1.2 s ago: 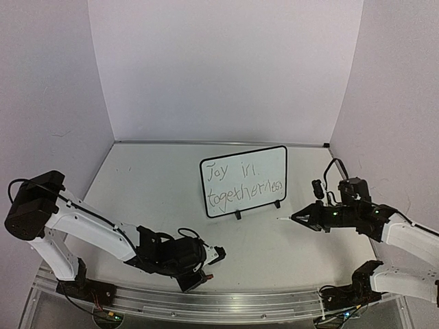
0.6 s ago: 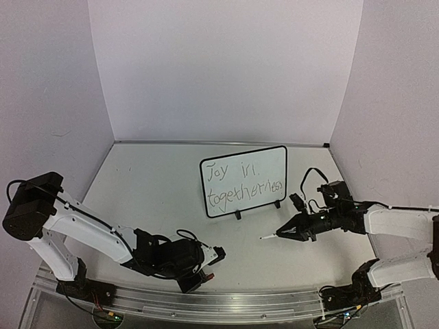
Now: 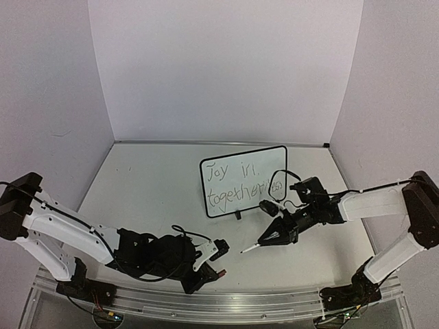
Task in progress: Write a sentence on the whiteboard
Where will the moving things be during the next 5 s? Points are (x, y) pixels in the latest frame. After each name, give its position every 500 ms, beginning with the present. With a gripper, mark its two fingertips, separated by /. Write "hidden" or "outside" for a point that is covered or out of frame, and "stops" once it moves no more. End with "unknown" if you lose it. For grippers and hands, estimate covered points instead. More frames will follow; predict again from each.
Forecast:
white marker pen: (260, 244) (249, 252) (246, 258) (245, 260) (244, 262) (242, 261) stops
right gripper: (259, 245)/(257, 241) (249, 254)/(246, 250) (246, 260)/(244, 256) (245, 262)/(242, 258) (244, 264)/(241, 260) (242, 263)/(239, 259) (239, 260)/(236, 256) stops

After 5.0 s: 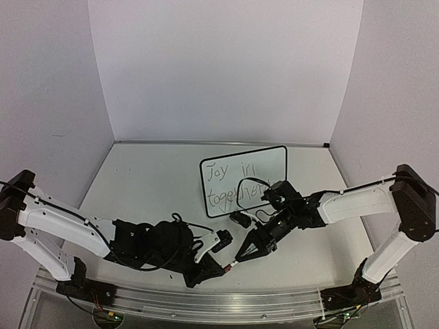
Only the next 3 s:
white marker pen: (241, 258) (237, 257) (276, 226) (296, 219) stops
red marker cap: (226, 269) (220, 268) (260, 231) (280, 218) stops
left gripper: (225, 273)/(222, 268) (227, 260)/(229, 256) (194, 216)/(194, 212) (158, 200)/(158, 196) (137, 191)/(136, 184) (118, 191)/(117, 175) (117, 195)/(114, 178)
right gripper: (237, 263)/(235, 258) (235, 260)/(232, 256) (273, 229)/(270, 225) (310, 221)/(298, 214) (334, 212)/(314, 202) (343, 207)/(334, 201) (345, 210)/(338, 204)

